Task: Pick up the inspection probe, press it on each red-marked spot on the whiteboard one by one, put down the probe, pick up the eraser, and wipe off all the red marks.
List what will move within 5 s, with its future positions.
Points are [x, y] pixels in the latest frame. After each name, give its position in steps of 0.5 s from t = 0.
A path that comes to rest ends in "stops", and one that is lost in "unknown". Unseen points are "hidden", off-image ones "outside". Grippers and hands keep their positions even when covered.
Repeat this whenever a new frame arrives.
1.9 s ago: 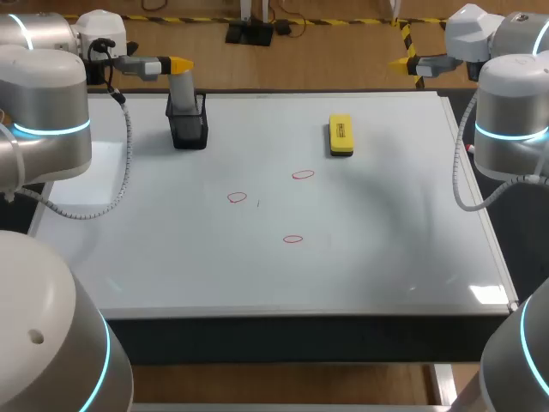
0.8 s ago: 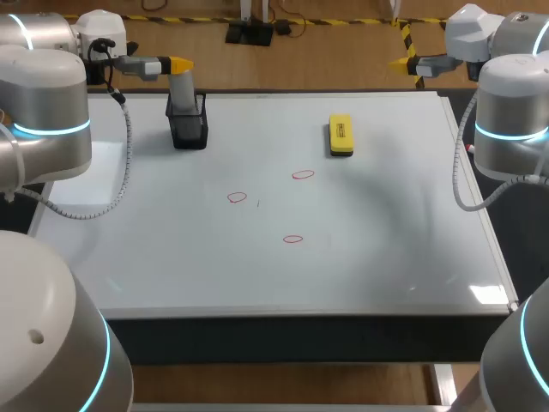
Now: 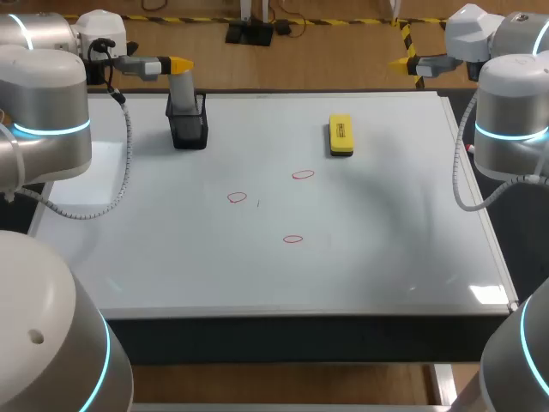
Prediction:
gray inspection probe: [184, 100] [184, 100] [184, 100] [184, 100] [184, 100] [184, 100] [185, 101] [184, 101] [184, 100] [182, 89] [182, 77]
robot's left gripper: [161, 54] [171, 55] [174, 65] [180, 75] [188, 79] [194, 82] [194, 82] [194, 81] [193, 78] [191, 66] [190, 53]

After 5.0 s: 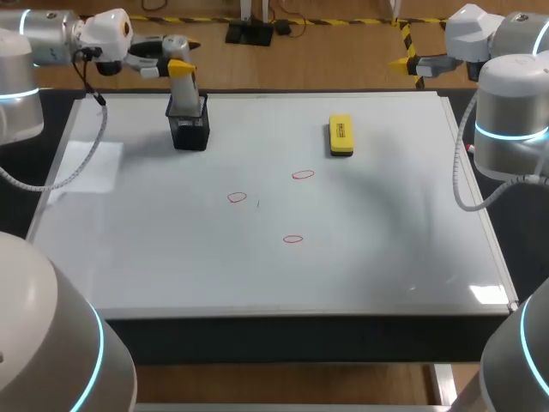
gray inspection probe: [182, 77] [181, 64] [175, 63] [166, 71] [158, 97] [158, 115] stops
robot's left gripper: [190, 53] [189, 38] [185, 29] [173, 46] [165, 75] [165, 94] stops
robot's right gripper: [416, 46] [416, 46] [416, 46] [416, 46] [416, 46] [416, 46] [416, 46] [416, 46] [416, 46] [411, 57] [392, 80]

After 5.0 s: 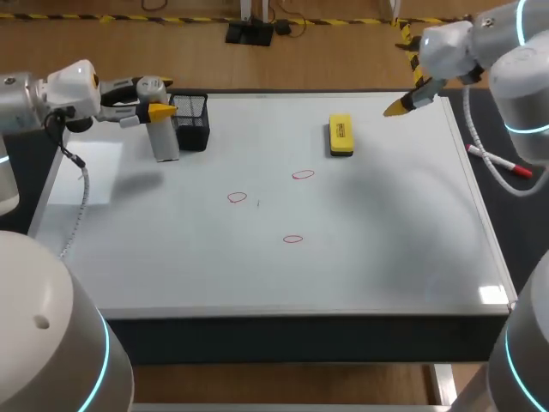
yellow whiteboard eraser: [341, 135] [341, 135] [341, 135] [341, 135] [341, 135] [341, 135] [341, 135] [341, 135] [341, 135] [344, 133] [355, 126]
robot's right gripper: [392, 80] [371, 99] [361, 105] [359, 106] [358, 99] [358, 106] [351, 122] [347, 129] [345, 132] [344, 130] [355, 120]

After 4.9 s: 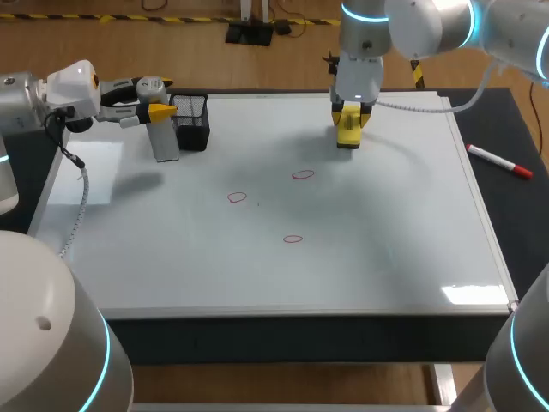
gray inspection probe: [160, 118] [160, 118] [160, 118] [160, 118] [169, 122] [193, 133] [213, 150] [222, 157] [227, 157] stops
yellow whiteboard eraser: [349, 127] [378, 124] [395, 127] [405, 129] stops
robot's left gripper: [166, 93] [166, 93] [166, 93] [166, 93] [170, 95] [203, 109] [221, 126] [233, 130] [236, 131] stops
robot's right gripper: [350, 122] [380, 119] [404, 123] stops

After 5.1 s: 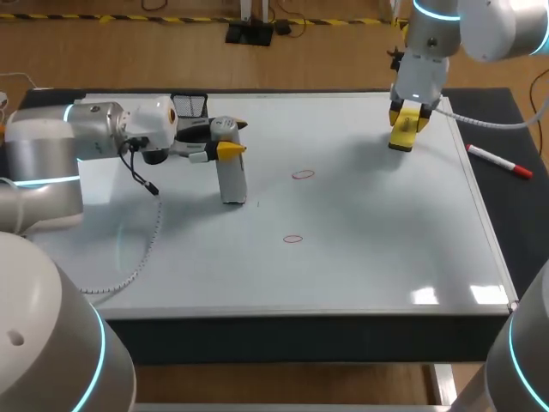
gray inspection probe: [229, 160] [229, 160] [210, 153] [188, 148] [157, 148] [125, 148] [110, 148] stops
yellow whiteboard eraser: [405, 129] [405, 129] [405, 129] [405, 129] [405, 129] [405, 129] [397, 132] [356, 150] [316, 169] [277, 182] [241, 188]
robot's left gripper: [238, 134] [239, 135] [232, 128] [193, 119] [142, 118] [114, 118] stops
robot's right gripper: [408, 124] [408, 124] [408, 124] [408, 124] [408, 124] [408, 124] [407, 126] [367, 145] [319, 165] [271, 177] [231, 181]

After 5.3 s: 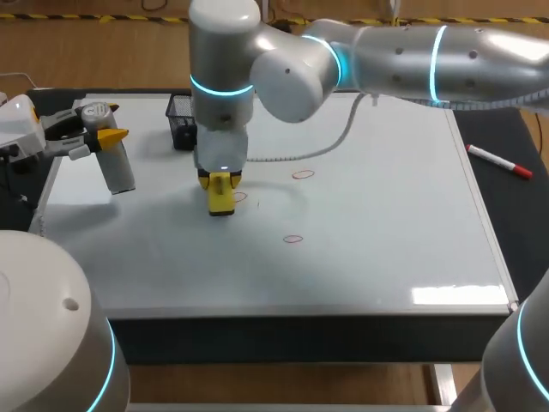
gray inspection probe: [110, 148] [110, 148] [110, 148] [110, 148] [110, 148] [110, 148] [110, 148] [110, 148] [110, 148] [116, 149] [126, 150]
yellow whiteboard eraser: [220, 191] [220, 194] [223, 198] [237, 195] [252, 192] [275, 171] [320, 150] [368, 135] [382, 129] stops
robot's left gripper: [114, 118] [114, 118] [114, 118] [114, 118] [114, 118] [114, 118] [114, 118] [114, 118] [114, 118] [114, 118] [151, 121]
robot's right gripper: [220, 184] [217, 189] [223, 191] [239, 189] [253, 186] [271, 166] [322, 144] [373, 130] [387, 124] stops

